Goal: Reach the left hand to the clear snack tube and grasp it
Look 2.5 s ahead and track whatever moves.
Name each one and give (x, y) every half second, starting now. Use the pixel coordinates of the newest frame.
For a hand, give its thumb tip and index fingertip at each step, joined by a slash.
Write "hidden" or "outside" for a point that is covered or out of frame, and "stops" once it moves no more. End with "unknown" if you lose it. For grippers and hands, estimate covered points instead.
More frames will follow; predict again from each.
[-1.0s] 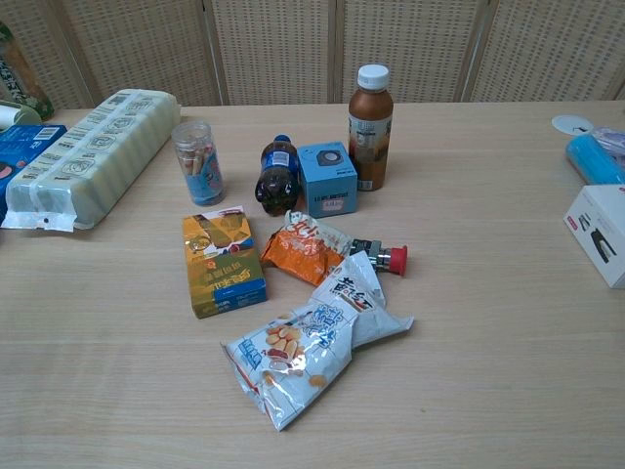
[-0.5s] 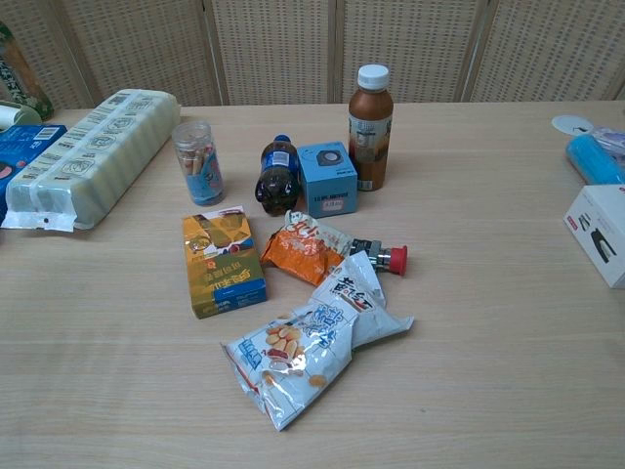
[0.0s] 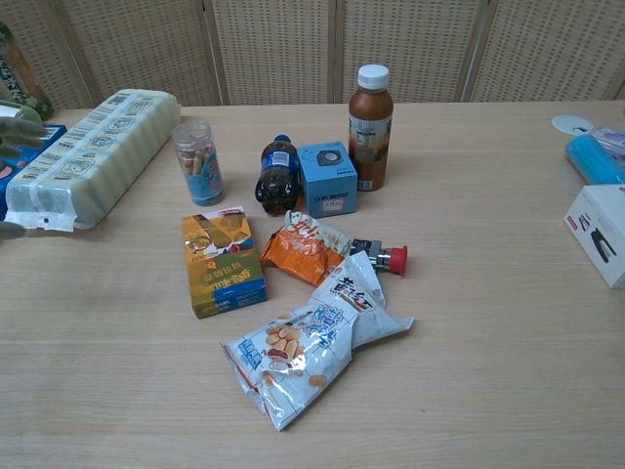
clear snack tube with blue label: (198, 163) (198, 163) (198, 163) (204, 164) (204, 137) (191, 93)
left five-fingered robot hand: (23, 231)/(45, 130) (141, 193)/(139, 122) (199, 181)/(187, 123) (226, 167)/(203, 130) (225, 125)/(193, 96) (210, 77)/(177, 47)

